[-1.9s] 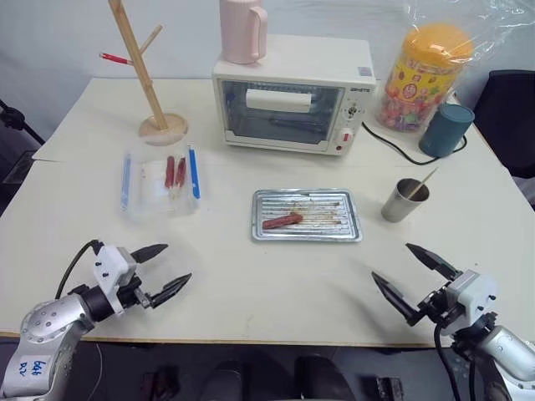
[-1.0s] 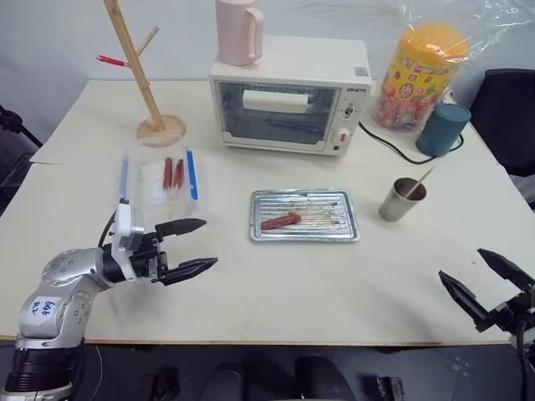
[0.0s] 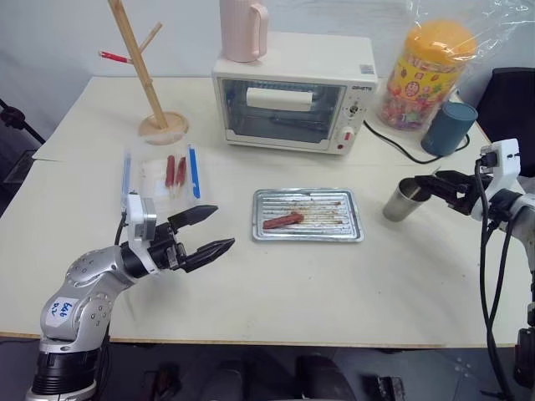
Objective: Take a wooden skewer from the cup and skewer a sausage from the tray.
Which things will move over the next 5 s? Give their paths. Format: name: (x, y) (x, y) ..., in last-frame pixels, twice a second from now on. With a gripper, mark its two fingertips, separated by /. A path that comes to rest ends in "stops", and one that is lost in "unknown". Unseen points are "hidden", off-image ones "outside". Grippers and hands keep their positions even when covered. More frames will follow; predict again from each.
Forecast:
wooden skewer: (414, 191) (428, 180) (381, 135) (319, 149) (308, 156) (255, 183) (190, 217) (173, 223) (178, 224) (183, 221) (185, 220)
left gripper: (219, 207)/(236, 240) (223, 207)/(239, 239) (255, 170)/(274, 208) (278, 141)/(305, 182) (290, 150)/(302, 169) (247, 180)/(253, 189) (191, 214)/(194, 218) (173, 221)/(177, 224) (178, 222)/(182, 225) (182, 220)/(186, 224) (184, 218)/(188, 222)
right gripper: (414, 177)/(436, 172) (438, 151)/(447, 149) (401, 100)/(406, 98) (339, 118)/(343, 116) (326, 127)/(330, 125) (343, 189)/(351, 171) (364, 266)/(377, 228) (322, 239)/(332, 205) (284, 228)/(292, 197) (274, 230)/(278, 208) (269, 229)/(270, 214)

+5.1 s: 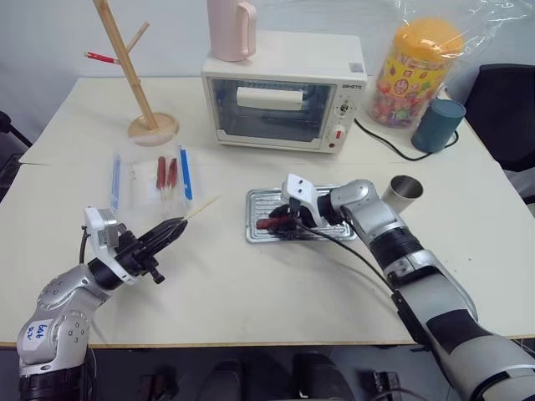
wooden skewer: (185, 220) (185, 220) (186, 220) (210, 233) (238, 247) (248, 251) (251, 253) (251, 249) stops
red sausage: (277, 222) (277, 222) (277, 221) (294, 233) (314, 247) (316, 247) (317, 251) stops
left gripper: (185, 217)/(188, 221) (185, 218)/(187, 221) (186, 218)/(189, 222) (209, 230)/(211, 235) (237, 244)/(237, 249) (247, 248)/(247, 254) (249, 249)/(249, 255) (249, 246)/(249, 252) stops
right gripper: (267, 229)/(268, 215) (267, 227)/(268, 216) (267, 226)/(269, 216) (286, 238)/(288, 228) (308, 252)/(309, 242) (308, 252)/(310, 242) (310, 256)/(312, 246) stops

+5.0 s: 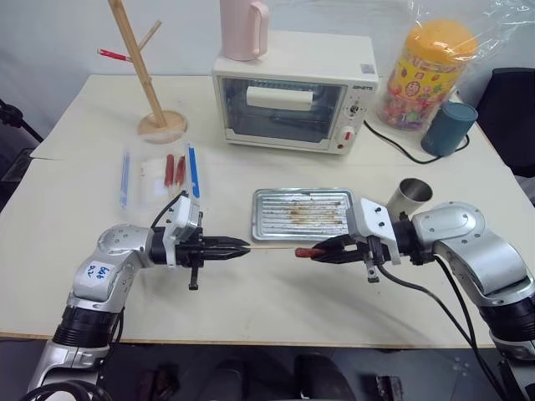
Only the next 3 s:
wooden skewer: (252, 247) (252, 248) (255, 248) (259, 247) (266, 245) (186, 199) (131, 170)
red sausage: (318, 253) (321, 251) (315, 248) (306, 248) (308, 245) (219, 177) (139, 146)
left gripper: (250, 244)/(251, 250) (251, 246)/(251, 251) (253, 245)/(253, 251) (257, 244)/(258, 250) (264, 241)/(266, 248) (181, 201)/(183, 206) (129, 169)/(135, 170)
right gripper: (310, 259)/(312, 248) (313, 256)/(315, 246) (308, 254)/(309, 243) (297, 254)/(298, 242) (288, 256)/(288, 239) (349, 242)/(359, 191) (350, 218)/(386, 177)

